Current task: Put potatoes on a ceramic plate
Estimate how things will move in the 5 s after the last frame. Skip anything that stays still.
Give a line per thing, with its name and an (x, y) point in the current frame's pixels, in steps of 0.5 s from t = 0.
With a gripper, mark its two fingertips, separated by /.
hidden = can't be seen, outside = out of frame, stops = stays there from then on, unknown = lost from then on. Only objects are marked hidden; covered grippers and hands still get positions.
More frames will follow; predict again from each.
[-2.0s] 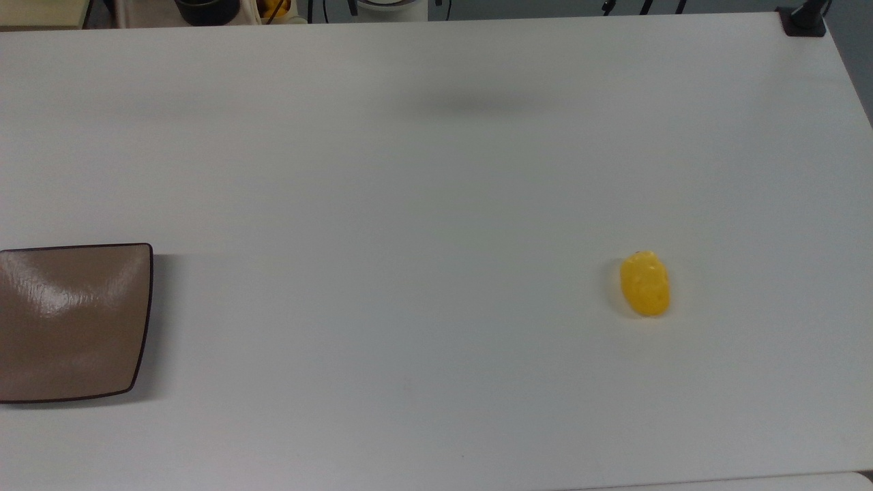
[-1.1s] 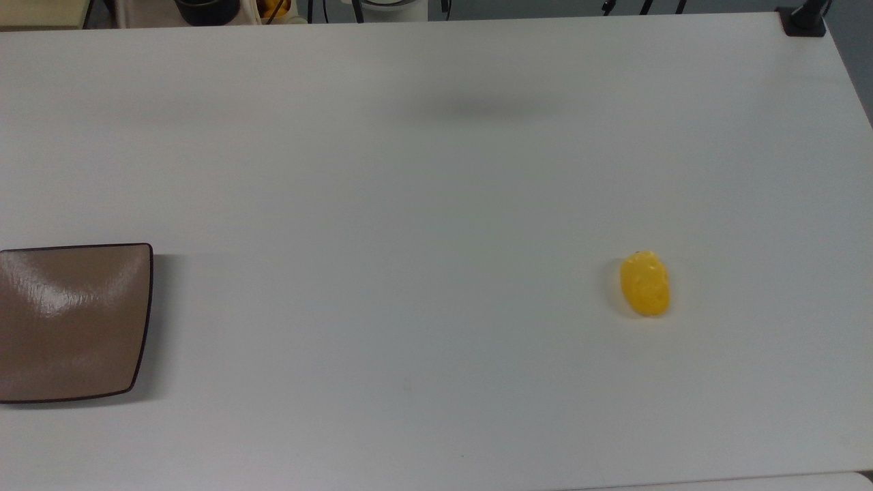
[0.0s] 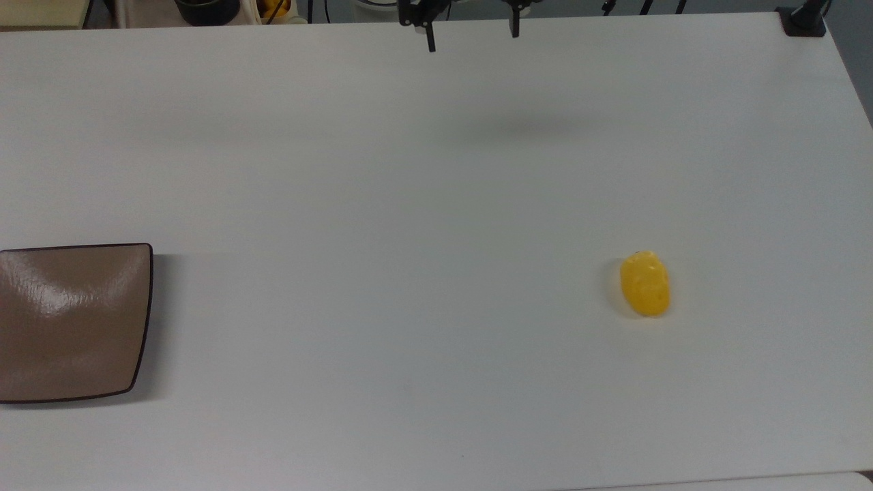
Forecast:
yellow potato: (645, 284) (645, 284) (645, 284) (645, 284) (645, 284) (645, 284) (645, 284) (645, 284) (646, 285) (649, 281) (581, 208)
gripper: (434, 46)/(509, 34) (498, 76)/(577, 76) (563, 140)/(642, 141) (597, 192)/(670, 197) (603, 229)/(671, 232) (609, 258)/(673, 261) (618, 271)/(683, 271) (617, 281)/(677, 280) (625, 287)/(665, 286) (625, 284)/(668, 284) (558, 210)/(608, 214)

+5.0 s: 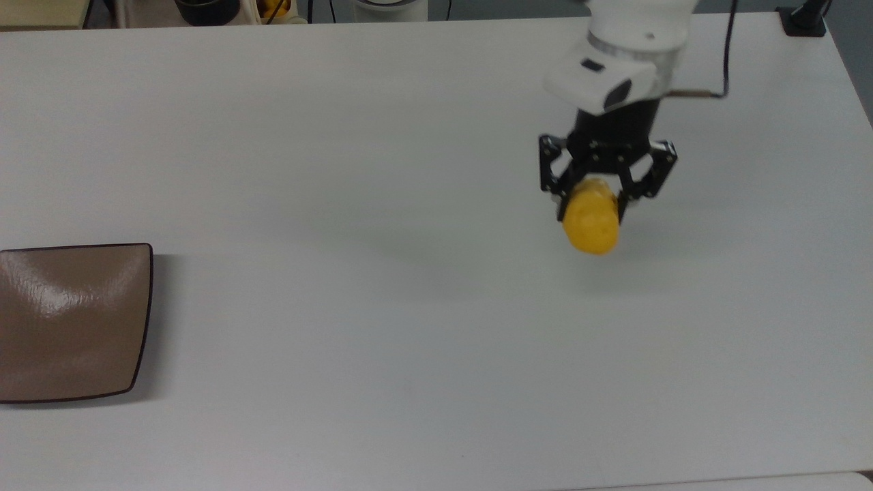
yellow potato: (591, 217) (470, 106) (369, 82) (232, 122) (149, 203) (93, 265) (87, 298) (35, 324) (82, 327) (86, 332) (88, 334)
gripper: (564, 218)/(614, 222) (445, 109)/(498, 107) (336, 88)/(389, 84) (205, 127)/(258, 126) (117, 213)/(168, 217) (65, 261)/(114, 268) (66, 298)/(114, 305) (49, 296)/(121, 307) (25, 254)/(105, 267) (111, 120)/(191, 120) outside

